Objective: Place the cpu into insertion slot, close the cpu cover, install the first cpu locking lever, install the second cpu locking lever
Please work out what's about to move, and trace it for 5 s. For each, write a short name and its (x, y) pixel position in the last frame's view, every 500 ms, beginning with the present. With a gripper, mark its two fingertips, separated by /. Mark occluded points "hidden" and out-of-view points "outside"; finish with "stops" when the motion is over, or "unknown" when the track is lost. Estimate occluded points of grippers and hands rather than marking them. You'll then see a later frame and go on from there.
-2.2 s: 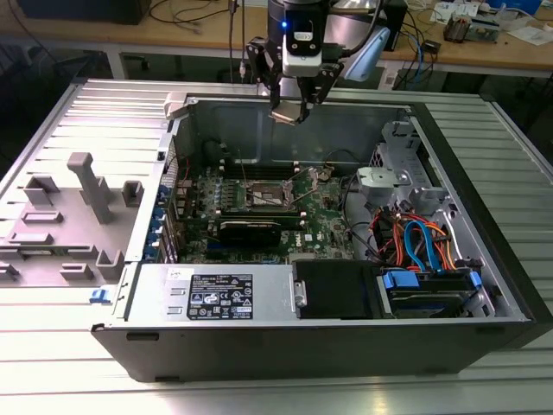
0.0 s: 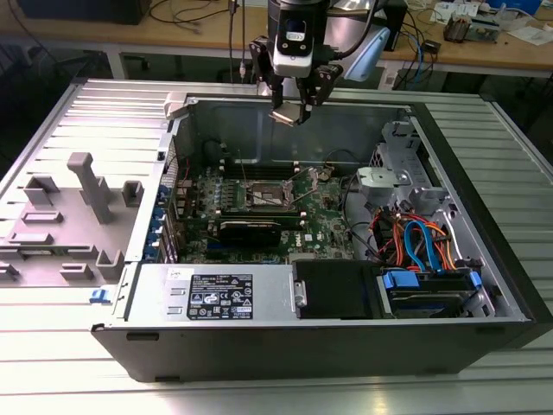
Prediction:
silver CPU chip: (286, 113) (286, 114) (286, 114) (286, 114) (286, 116) (286, 118) (286, 121) (286, 123) stops
gripper: (302, 119)/(279, 108) (302, 119)/(279, 108) (302, 119)/(279, 108) (302, 119)/(279, 108) (302, 120)/(280, 108) (302, 122)/(280, 110) (302, 125)/(280, 112) (302, 129)/(281, 116) (301, 131)/(282, 118) stops

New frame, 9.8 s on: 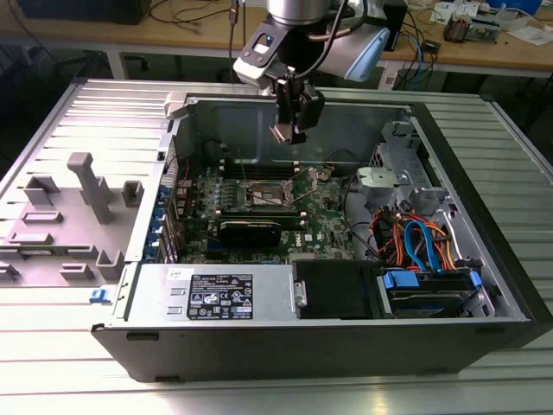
gripper: (297, 141)/(285, 125) (294, 142)/(284, 126) (292, 144)/(285, 128) (290, 146)/(285, 129) (288, 147)/(286, 130) stops

